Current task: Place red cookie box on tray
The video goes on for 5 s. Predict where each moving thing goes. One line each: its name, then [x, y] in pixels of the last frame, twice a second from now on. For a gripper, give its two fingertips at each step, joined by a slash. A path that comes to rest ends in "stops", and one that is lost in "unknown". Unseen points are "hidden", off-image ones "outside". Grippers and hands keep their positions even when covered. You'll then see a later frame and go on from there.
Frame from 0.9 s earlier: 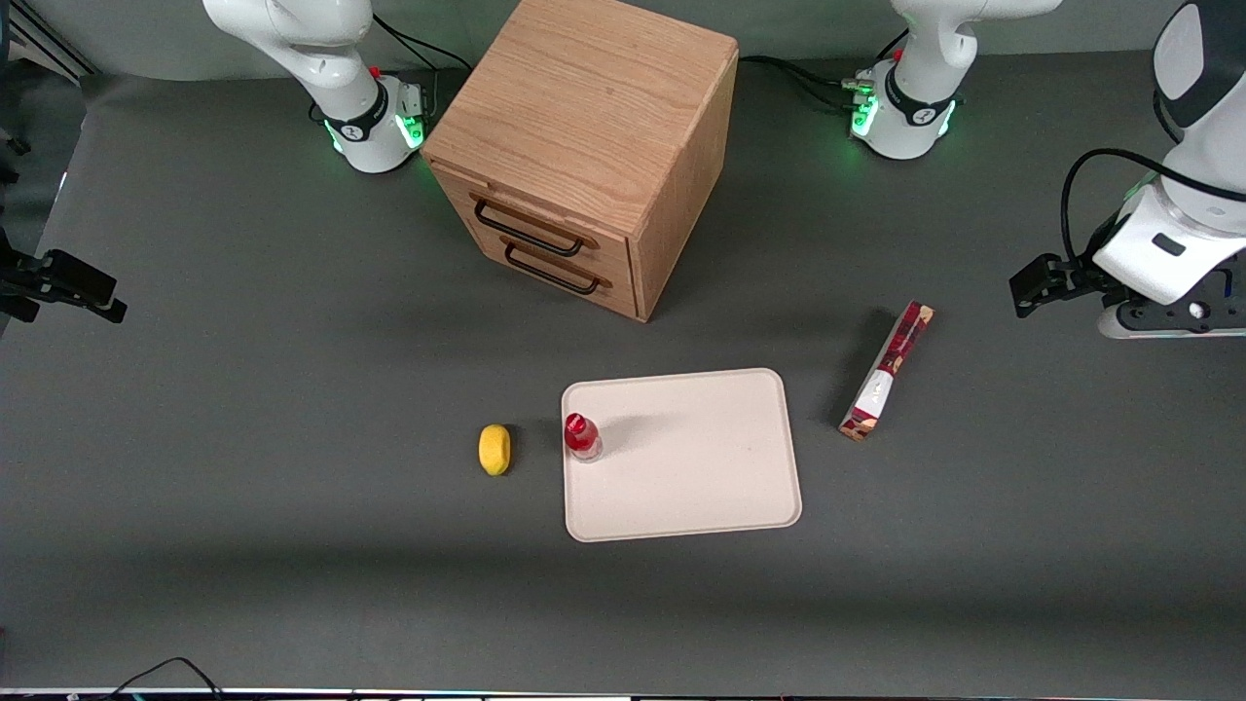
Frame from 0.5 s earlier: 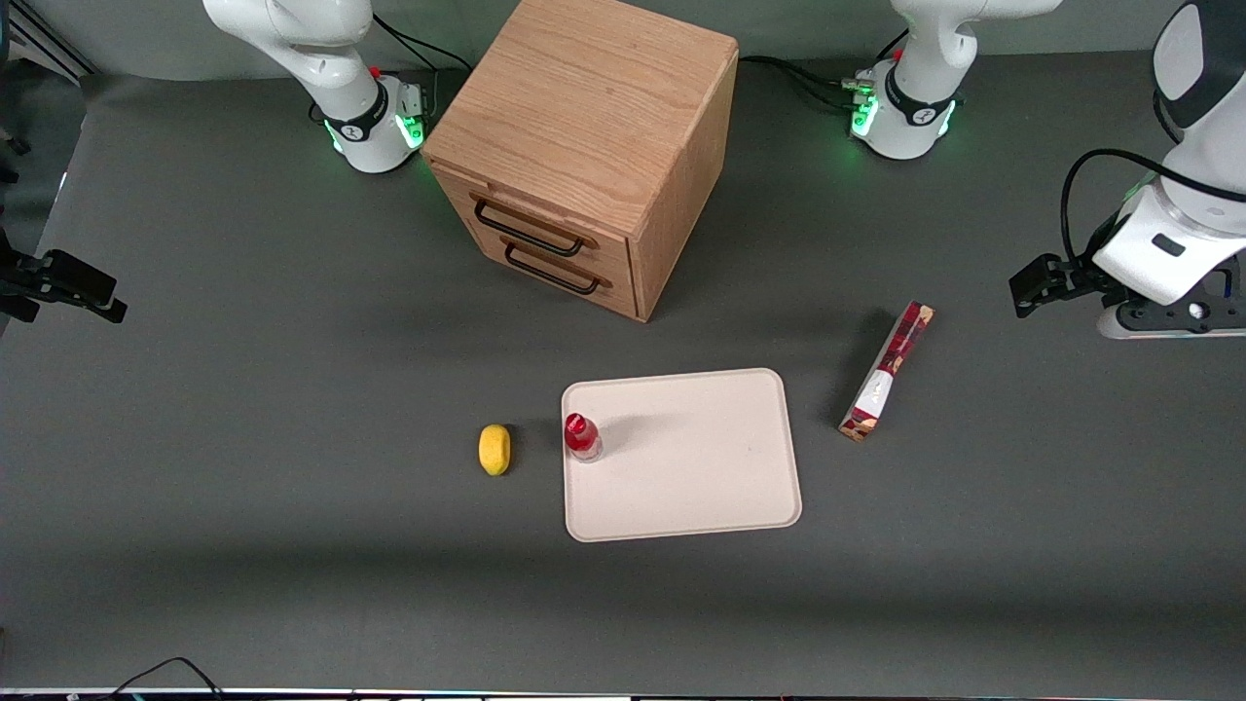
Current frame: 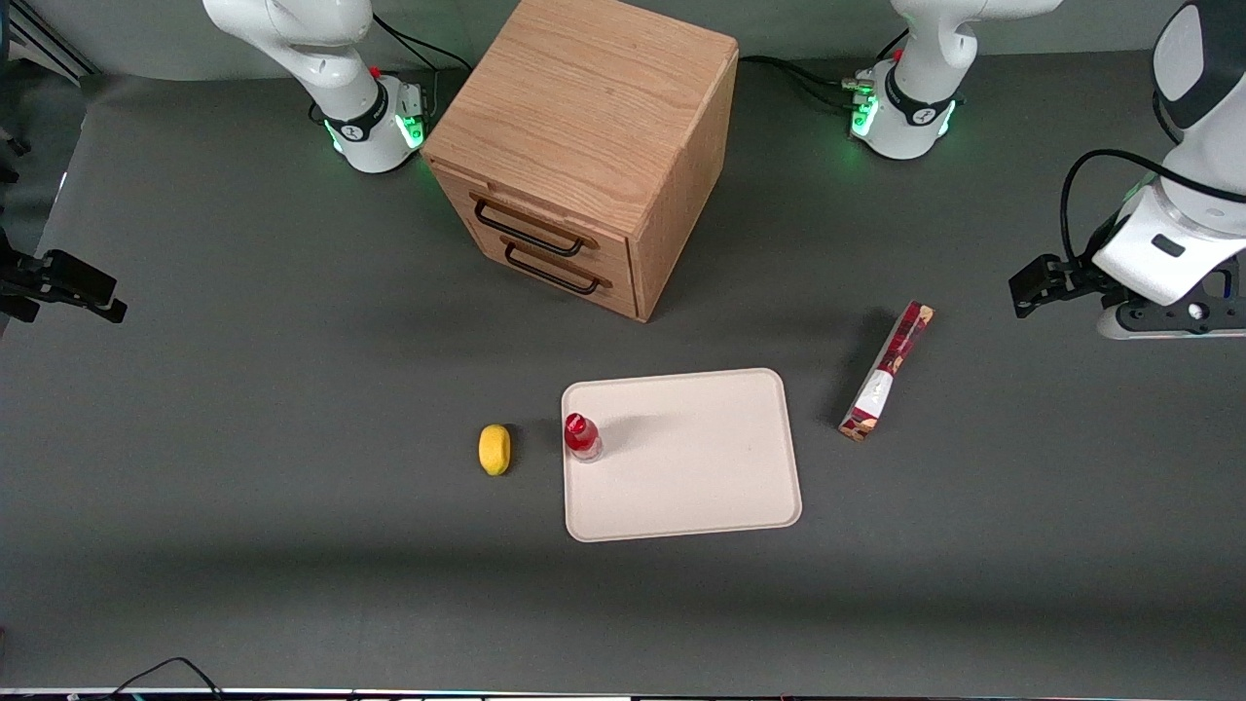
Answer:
gripper: [1020, 311]/[1101, 308] [1020, 311]/[1101, 308] [1012, 304]/[1092, 301] [961, 284]/[1037, 297] [924, 308]/[988, 327] [895, 321]/[952, 339] [865, 332]/[918, 352] [857, 333]/[907, 353] [856, 341]/[894, 356] [874, 351]/[879, 353] [894, 360]/[898, 361]

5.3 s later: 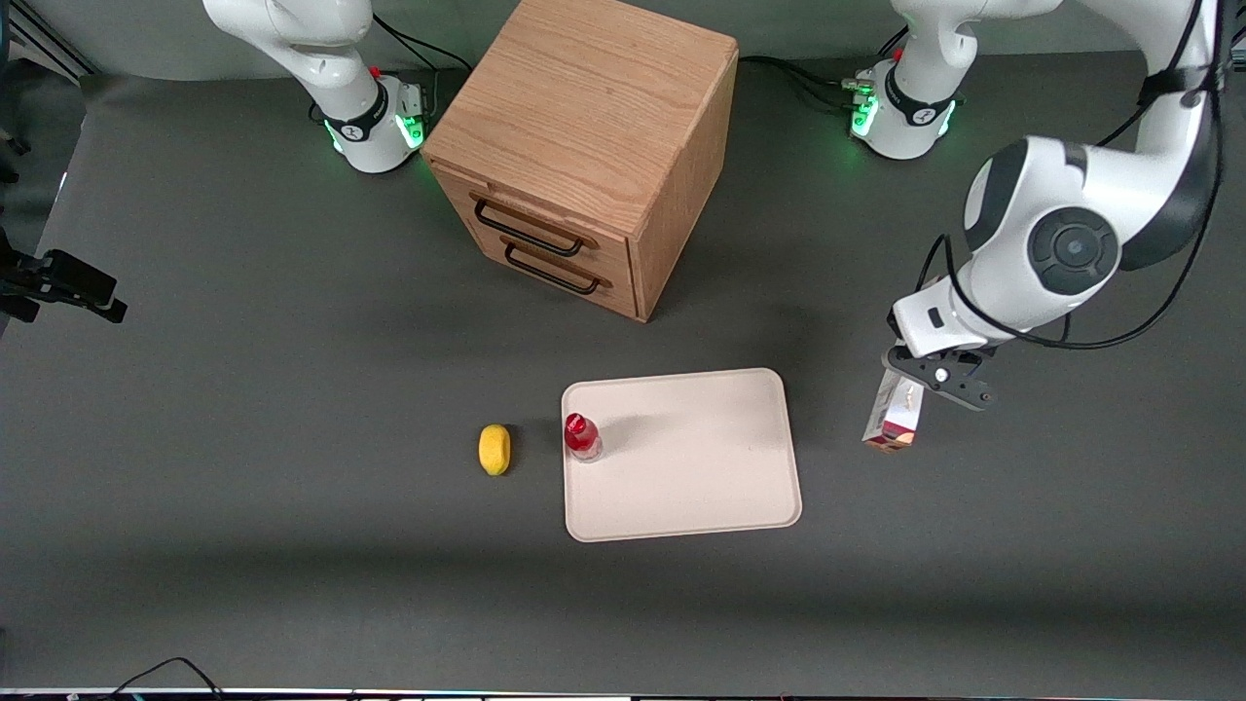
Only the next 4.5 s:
red cookie box: [909, 366] [920, 342] [843, 362] [786, 396] [760, 427] [754, 437] stops
gripper: [912, 348]/[916, 350] [922, 326]/[926, 328] [829, 333]/[833, 334] [775, 385]/[779, 385] [751, 412]/[755, 412] [748, 424]/[752, 424] [738, 429]/[772, 428] [740, 435]/[796, 434] [853, 370]/[923, 376] [996, 308]/[1076, 308]

